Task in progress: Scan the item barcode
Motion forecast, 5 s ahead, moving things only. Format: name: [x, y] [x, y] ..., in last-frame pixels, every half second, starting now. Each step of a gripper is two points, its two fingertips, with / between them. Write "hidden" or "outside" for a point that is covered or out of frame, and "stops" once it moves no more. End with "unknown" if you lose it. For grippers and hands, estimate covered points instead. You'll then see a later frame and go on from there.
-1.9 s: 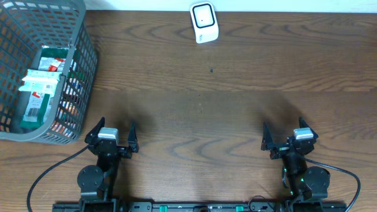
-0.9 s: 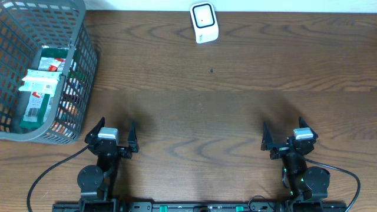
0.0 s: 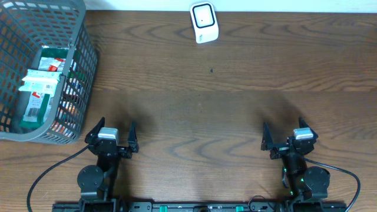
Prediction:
robot's left gripper: [104, 118]/[132, 121] [104, 118]/[132, 121] [104, 118]/[132, 121] [104, 118]/[132, 121] [107, 118]/[135, 122] [120, 118]/[145, 126] [116, 115]/[143, 126] [103, 86]/[135, 95] [91, 54]/[129, 56] [94, 62]/[129, 64] [50, 68]/[82, 55]

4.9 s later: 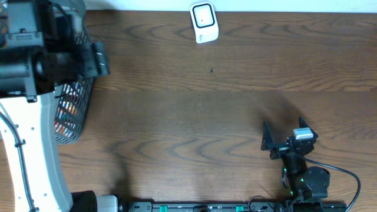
mint-green wipes packet: hidden [41, 82] [41, 82] [41, 82] [41, 82] [41, 82] [41, 82] [41, 82] [38, 78] [33, 70] [28, 63]
robot's left gripper: [70, 67]/[101, 59] outside/[24, 49] [11, 82]/[39, 61] [19, 89]/[37, 65] [25, 83]/[35, 66] [33, 86]/[43, 70] [38, 89]/[48, 74] [38, 91]/[50, 73] [40, 94]/[53, 73] [37, 86]/[43, 77] outside

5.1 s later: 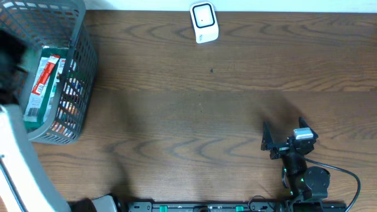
mint-green wipes packet: [27, 61] [161, 74] [219, 112] [219, 116] [220, 120] stops
robot's left gripper: [7, 52]/[16, 39] [155, 78]/[168, 74] [211, 113]/[222, 114] [213, 118]/[223, 120] [214, 122]/[225, 123] [208, 120]/[230, 124] [207, 106]/[222, 107] [216, 118]/[217, 118] [217, 122]/[221, 123] [220, 119]/[222, 119] [224, 136]/[225, 136]

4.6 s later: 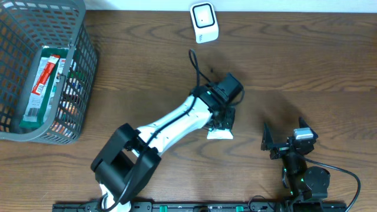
robot's left gripper: [222, 122]/[223, 122] [224, 136]/[225, 136] [219, 115]/[222, 116] [199, 113]/[202, 113] [205, 116]/[208, 116] [210, 118]/[213, 118] [212, 116]/[216, 116] [207, 117]/[214, 118] [179, 98]/[189, 98] [151, 88]/[164, 86] [139, 89]/[159, 86]

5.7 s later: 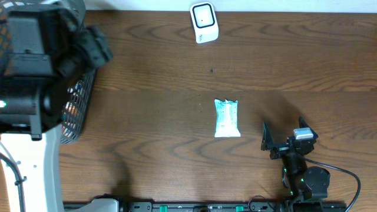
robot's left gripper: [72, 49]/[99, 37] [31, 58]/[56, 40] [26, 66]/[48, 47] [24, 77]/[43, 58] [23, 78]/[42, 56] [37, 90]/[55, 70] [49, 102]/[64, 83] [53, 105]/[67, 87] [53, 106]/[66, 87] [46, 109]/[56, 88] [44, 109]/[52, 87]

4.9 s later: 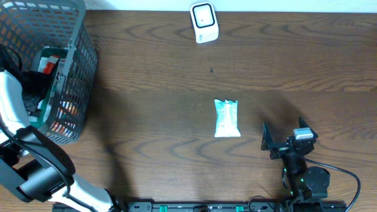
small orange box: [68, 108] [68, 108] [68, 108] [52, 96] [52, 78] [114, 81] [164, 91] [185, 105] [193, 114] [197, 119] [199, 122]
robot's left gripper: [42, 109]/[50, 87] [57, 115]/[63, 97] [63, 115]/[67, 101] [59, 105]/[60, 101] outside [103, 68]/[107, 65] [163, 84]/[167, 83] [187, 102]/[191, 102] [194, 109]/[198, 109] [196, 113]/[200, 113] [197, 118]/[201, 118]

